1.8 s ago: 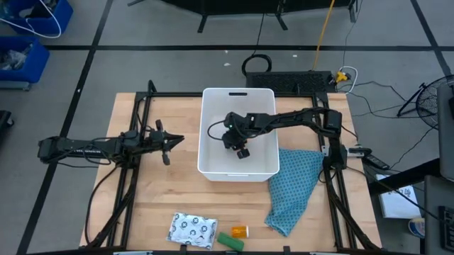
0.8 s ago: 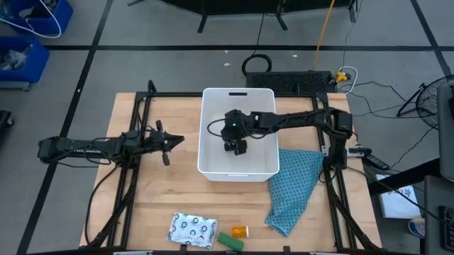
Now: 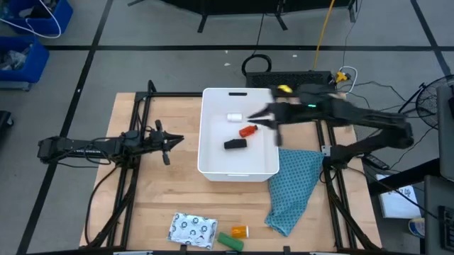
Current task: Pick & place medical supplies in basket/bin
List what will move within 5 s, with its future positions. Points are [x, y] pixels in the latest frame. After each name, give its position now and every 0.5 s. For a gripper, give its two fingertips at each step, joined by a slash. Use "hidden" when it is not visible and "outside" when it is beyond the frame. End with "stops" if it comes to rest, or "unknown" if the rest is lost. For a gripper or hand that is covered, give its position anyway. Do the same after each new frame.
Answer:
robot's left gripper: [184, 136]/[184, 138] [184, 135]/[184, 137] [184, 135]/[184, 137] [184, 135]/[184, 137] [183, 134]/[184, 136] [202, 165]/[202, 167] [214, 234]/[213, 236] [228, 244]/[226, 247] [230, 233]/[224, 249] stops
robot's right gripper: [249, 119]/[249, 117] [279, 133]/[279, 133] [285, 143]/[285, 143] [286, 148]/[286, 148] [284, 150]/[284, 150] stops

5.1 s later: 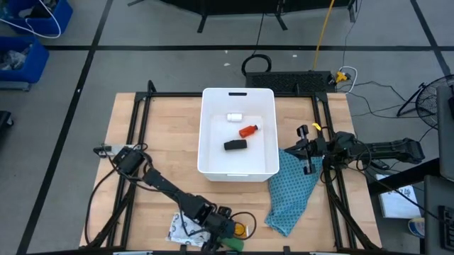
green bandage roll: [231, 242] [229, 240] [219, 207] [189, 152] [180, 135] [184, 115] [224, 114] [245, 145] [243, 153] [238, 162] [238, 168]
robot's left gripper: [229, 232]/[223, 248] [223, 238]/[222, 240] [211, 201]/[209, 207] [187, 153]/[188, 157] [180, 138]/[181, 141] [174, 115]/[176, 117] [223, 115]/[224, 118] [239, 144]/[239, 146] [239, 149]/[239, 153] [238, 140]/[238, 155] [231, 159]/[229, 178]

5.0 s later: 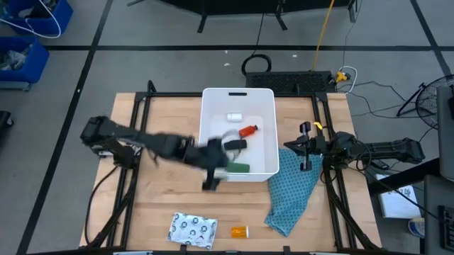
white plastic bin: [238, 135] [238, 154] [241, 142] [243, 131] [243, 126] stops
black bandage roll: [236, 145] [233, 161] [237, 150] [240, 139] [239, 135] stops
green bandage roll: [238, 168] [238, 171] [241, 159] [243, 148] [242, 143] stops
small white bottle: [234, 117] [231, 142] [236, 130] [239, 119] [236, 112] stops
small red bottle: [248, 131] [248, 148] [253, 139] [257, 131] [255, 125] stops
robot's left gripper: [231, 159]/[229, 178] [234, 197]/[233, 218] [235, 178]/[235, 194] [238, 167]/[238, 168] [240, 162]/[240, 163] [240, 163]/[240, 167] [241, 163]/[242, 172] [241, 148]/[242, 170] [213, 161]/[212, 170] [198, 173]/[198, 174] [197, 164]/[197, 164]

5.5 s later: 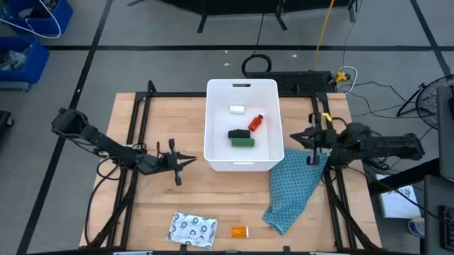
orange pill bottle with white cap: [240, 232] [240, 232] [240, 232] [240, 232] [240, 232] [240, 232] [240, 232] [241, 229] [258, 219] [293, 165] [298, 161]
robot's right gripper: [292, 135]/[292, 135] [280, 142]/[280, 140] [268, 195]/[268, 178] [254, 225]/[254, 209] [242, 238]/[242, 222] [240, 240]/[239, 226] [240, 241]/[239, 227] [240, 236]/[239, 226] [258, 225]/[254, 214] [294, 173]/[292, 161] [296, 168]/[295, 157]

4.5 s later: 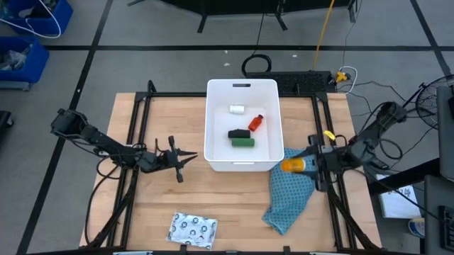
orange pill bottle with white cap: [293, 165] [298, 161] [310, 134] [285, 123] [261, 112] [242, 104] [235, 105] [237, 113] [238, 116] [240, 115] [242, 113]
robot's left gripper: [197, 154]/[198, 156] [197, 153]/[198, 156] [198, 152]/[198, 154] [198, 145]/[198, 147] stops
robot's right gripper: [294, 173]/[292, 161] [296, 168]/[295, 157] [306, 140]/[309, 129] [308, 114]/[314, 103] [281, 107]/[286, 96] [238, 101]/[239, 91] [236, 112]/[234, 104] [237, 116]/[236, 109] [239, 120]/[238, 112] [240, 117]/[239, 109] [239, 110]/[239, 100]

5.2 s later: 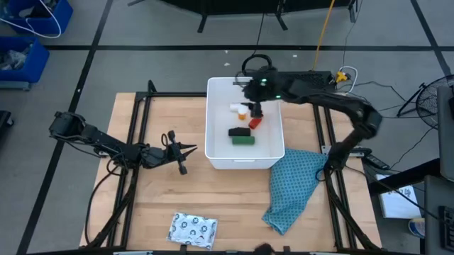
robot's left gripper: [197, 146]/[198, 148] [197, 146]/[198, 148] [197, 146]/[198, 148] [197, 146]/[198, 148] [197, 146]/[198, 148] [203, 160]/[203, 162] [200, 195]/[200, 198] [211, 231]/[208, 246] [206, 232]/[200, 254] [207, 232]/[203, 248] [203, 243]/[203, 244]
robot's right gripper: [241, 102]/[241, 91] [276, 110]/[276, 109] [288, 132]/[288, 132] [290, 141]/[290, 141] [283, 145]/[283, 145] stops

